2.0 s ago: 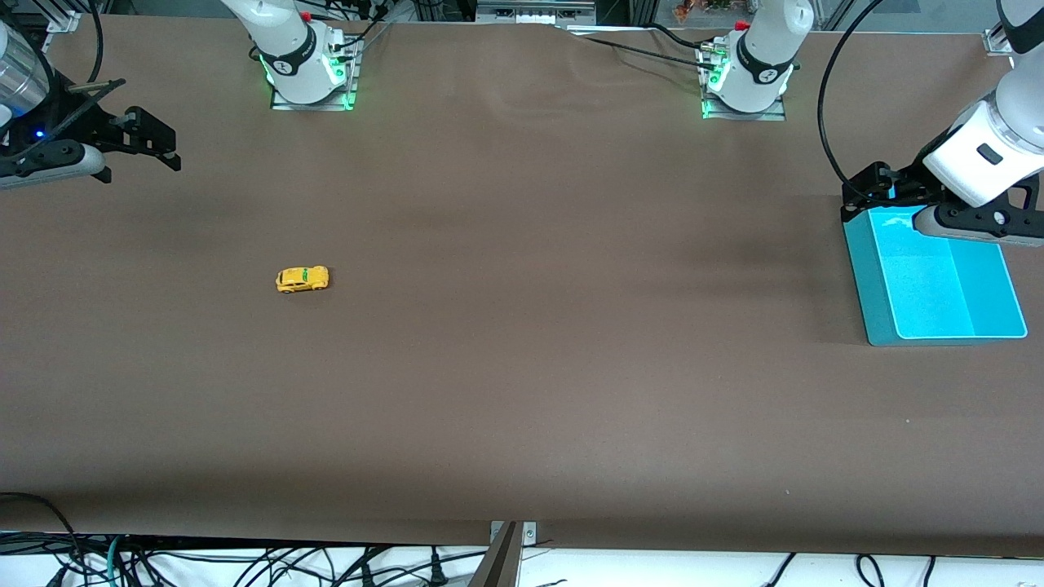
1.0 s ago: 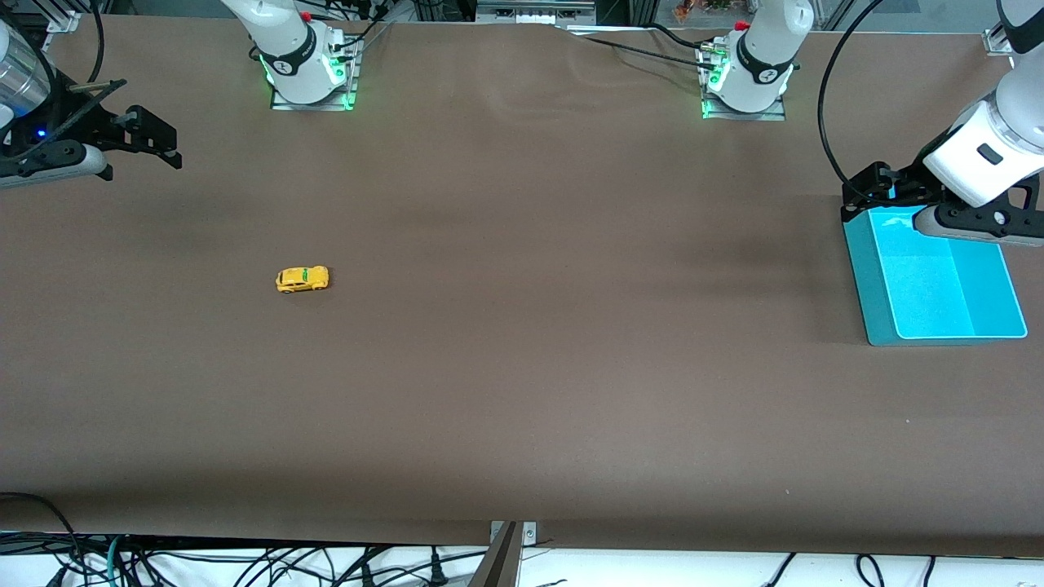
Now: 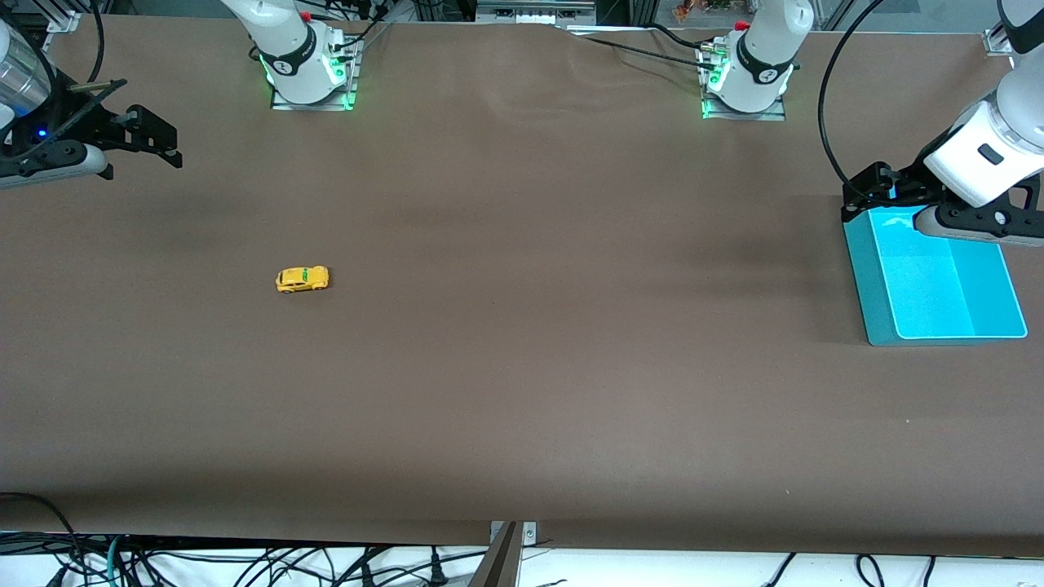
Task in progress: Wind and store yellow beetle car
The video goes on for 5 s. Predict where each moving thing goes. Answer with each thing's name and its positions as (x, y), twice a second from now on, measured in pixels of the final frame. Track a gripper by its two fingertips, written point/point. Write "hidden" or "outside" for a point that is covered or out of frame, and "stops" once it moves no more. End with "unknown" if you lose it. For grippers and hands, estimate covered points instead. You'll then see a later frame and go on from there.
robot's right gripper: (112, 173)/(175, 161) (113, 172)/(176, 160) (119, 173)/(181, 161) (153, 204)/(209, 192) (198, 235)/(247, 223) (237, 256)/(272, 224) (269, 280)/(282, 240) (288, 290)/(295, 251) (290, 292)/(297, 254) (296, 285)/(299, 267) (304, 284)/(307, 267)

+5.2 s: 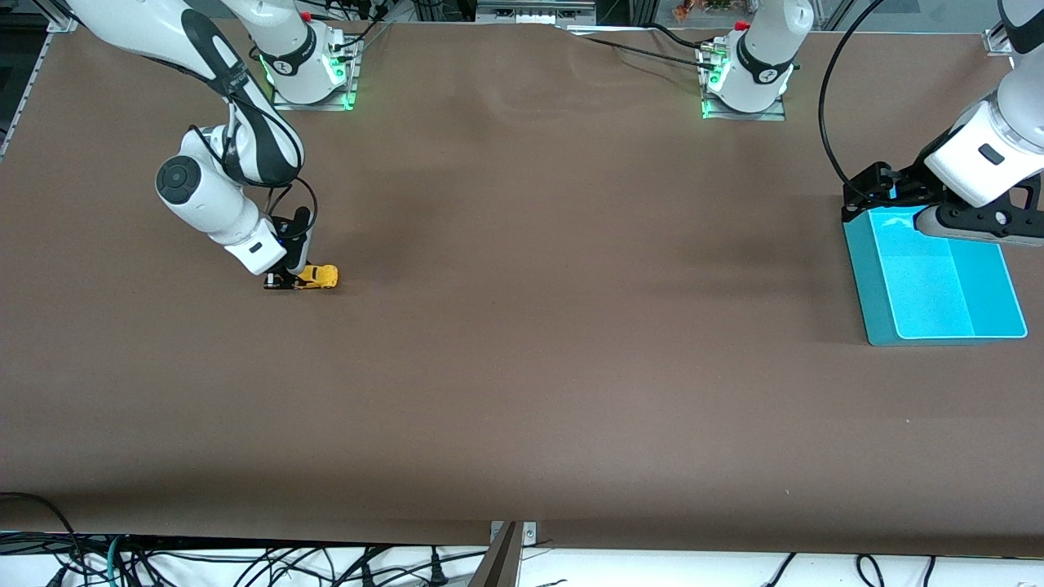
yellow toy beetle car: (312, 277) (300, 276) (289, 275) (258, 273) (230, 272) (256, 271) (339, 271) (482, 271) (599, 270) (655, 269) (667, 269)
robot's left gripper: (846, 215)/(911, 223) (847, 215)/(911, 223) (847, 215)/(911, 223) (847, 215)/(911, 223) (847, 215)/(911, 223) (847, 215)/(911, 223) (847, 215)/(911, 223) (847, 215)/(911, 223) (847, 215)/(911, 223) (849, 215)/(913, 222) (800, 193)/(858, 206)
robot's right gripper: (303, 284)/(307, 267) (304, 280)/(308, 263) (292, 281)/(296, 264) (244, 282)/(248, 265) (217, 278)/(222, 262) (217, 288)/(224, 259) (207, 302)/(217, 258) (163, 296)/(184, 246) (104, 256)/(153, 211) (104, 206)/(167, 189) (114, 188)/(177, 177)

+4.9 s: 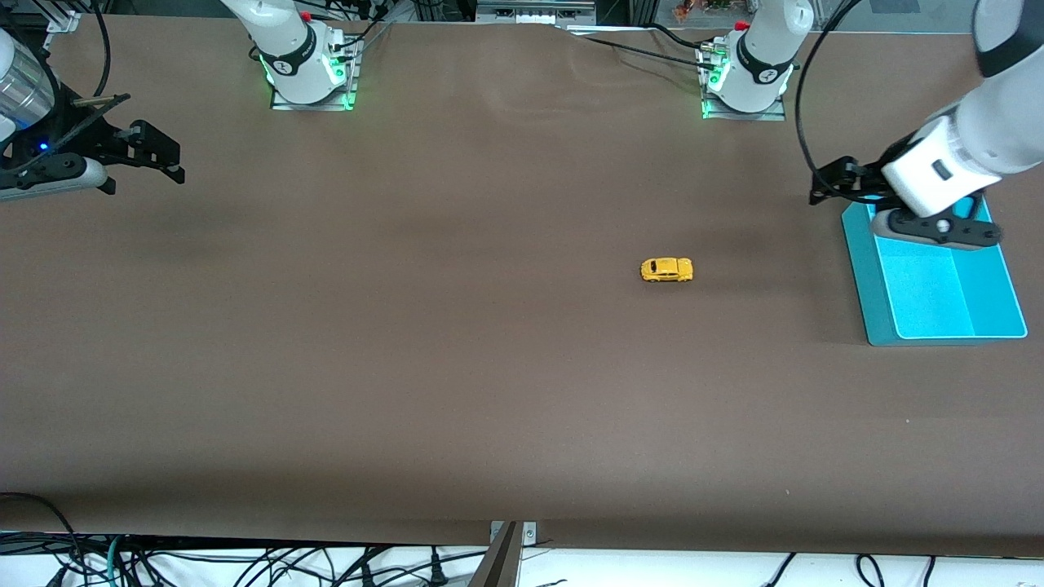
yellow toy beetle car: (667, 269) (667, 269) (667, 269) (667, 269) (667, 269) (667, 269) (669, 272) (717, 265) (819, 266) (930, 258) (931, 261)
robot's left gripper: (814, 197)/(873, 208) (734, 181)/(781, 209) (699, 217)/(729, 256) (672, 236)/(694, 275) (664, 248)/(679, 286) (660, 253)/(670, 289) (662, 263)/(667, 284) (702, 249)/(706, 272) (820, 255)/(820, 280) (927, 247)/(926, 272) (926, 258)/(924, 280)

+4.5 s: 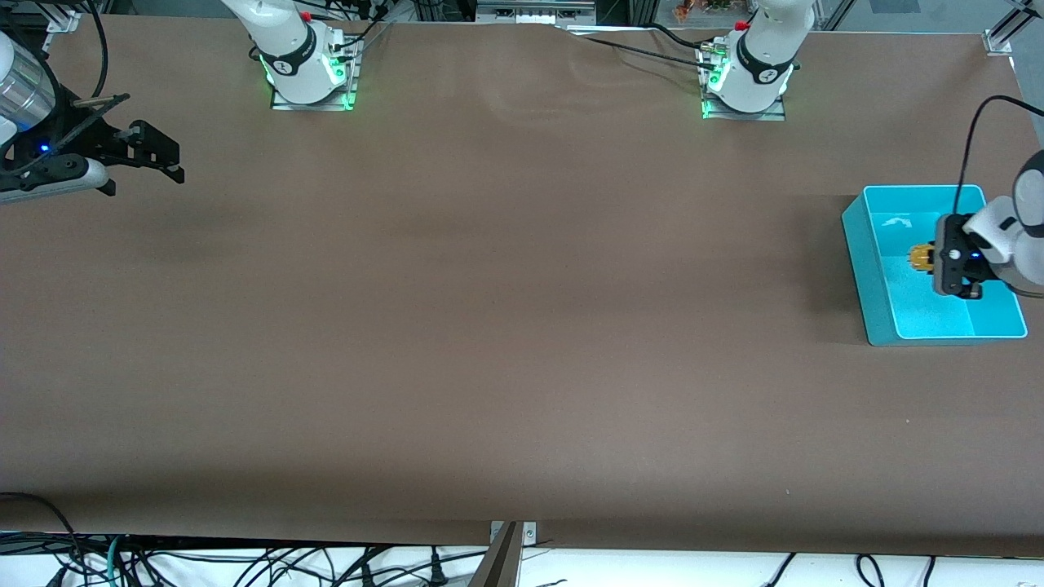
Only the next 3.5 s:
yellow toy beetle car: (940, 258) (931, 262) (922, 266) (918, 267) (918, 267) hidden hidden (918, 267)
robot's left gripper: (932, 247)/(931, 272) (923, 259)/(921, 281) (924, 254)/(922, 290) (985, 244)/(985, 290) (959, 250)/(969, 300) (876, 261)/(908, 305) (835, 255)/(888, 284) (840, 255)/(901, 267)

